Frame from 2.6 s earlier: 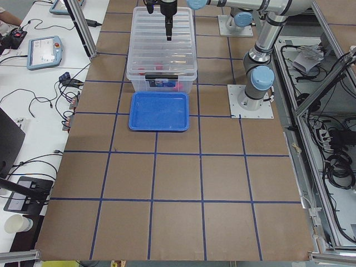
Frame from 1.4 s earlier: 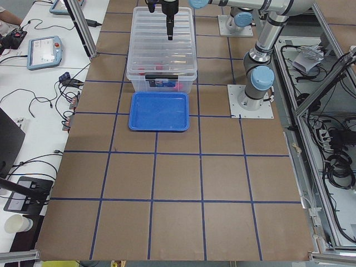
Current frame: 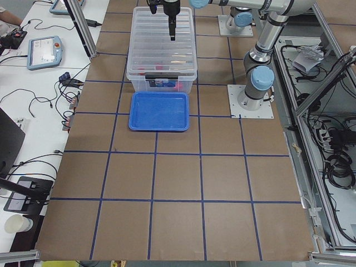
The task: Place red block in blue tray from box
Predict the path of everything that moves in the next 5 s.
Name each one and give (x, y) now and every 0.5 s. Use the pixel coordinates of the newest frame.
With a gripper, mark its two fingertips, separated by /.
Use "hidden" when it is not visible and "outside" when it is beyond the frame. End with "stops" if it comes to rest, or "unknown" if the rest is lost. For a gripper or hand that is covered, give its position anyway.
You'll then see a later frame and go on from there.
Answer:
clear plastic box lid: (162, 40) (162, 40) (162, 40) (162, 39) (162, 37) (163, 32) (163, 26) (163, 23) (163, 20) (163, 18) (164, 17)
robot's left gripper: (173, 41)/(173, 30) (173, 41)/(173, 30) (173, 42)/(173, 30) (172, 42)/(173, 31) (172, 42)/(173, 31) (172, 42)/(173, 31) (172, 42)/(172, 31) (172, 42)/(172, 31) (170, 43)/(171, 32) (161, 58)/(162, 47) (161, 73)/(163, 62)
robot's right gripper: (165, 5)/outside (162, 11)/(164, 3) (162, 12)/(163, 4) (161, 12)/(163, 4) (161, 10)/(163, 3) (160, 6)/outside (160, 2)/outside outside outside stops

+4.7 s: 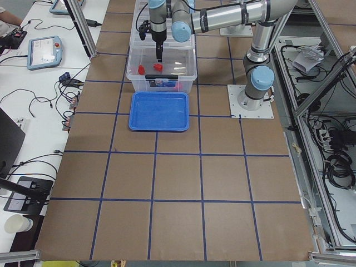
red block: hidden hidden hidden hidden hidden hidden (162, 72) (162, 70) (162, 67) (162, 78) (163, 99)
robot's left gripper: (160, 65)/(161, 54) (161, 74)/(163, 64) (161, 76)/(164, 66) (161, 79)/(164, 69) (165, 83)/(167, 73) (165, 84)/(166, 77) (162, 79)/(163, 75) (161, 68)/(162, 64) (163, 56)/(164, 52) (161, 83)/(161, 77) (162, 106)/(163, 101)

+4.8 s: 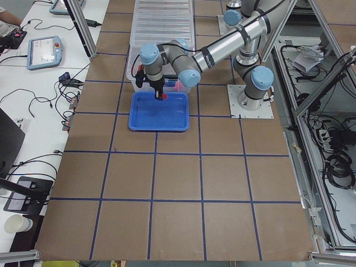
clear plastic box lid: (164, 17) (164, 17) (164, 17) (164, 17) (164, 17) (164, 17) (163, 21) (163, 27) (163, 32) (162, 35) (162, 38)
red block: (162, 96) (163, 103) (163, 111) (164, 114) stops
robot's left gripper: (161, 101)/(162, 96) (164, 110)/(164, 105) (164, 114)/(164, 107) (158, 103)/(160, 90) (157, 71)/(159, 59) (162, 46)/(164, 36) (164, 44)/(166, 33) (167, 45)/(169, 34) stops
robot's right gripper: outside outside outside outside outside outside outside (166, 1)/outside (165, 5)/outside (165, 8)/(166, 1) (165, 9)/(166, 2)

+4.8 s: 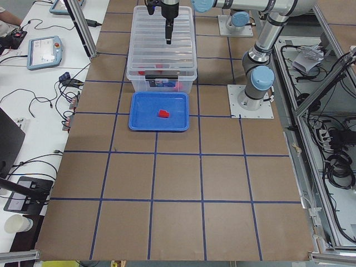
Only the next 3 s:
robot's right gripper: (165, 9)/(166, 2) (165, 9)/(166, 2) (165, 9)/(166, 2) outside outside outside outside

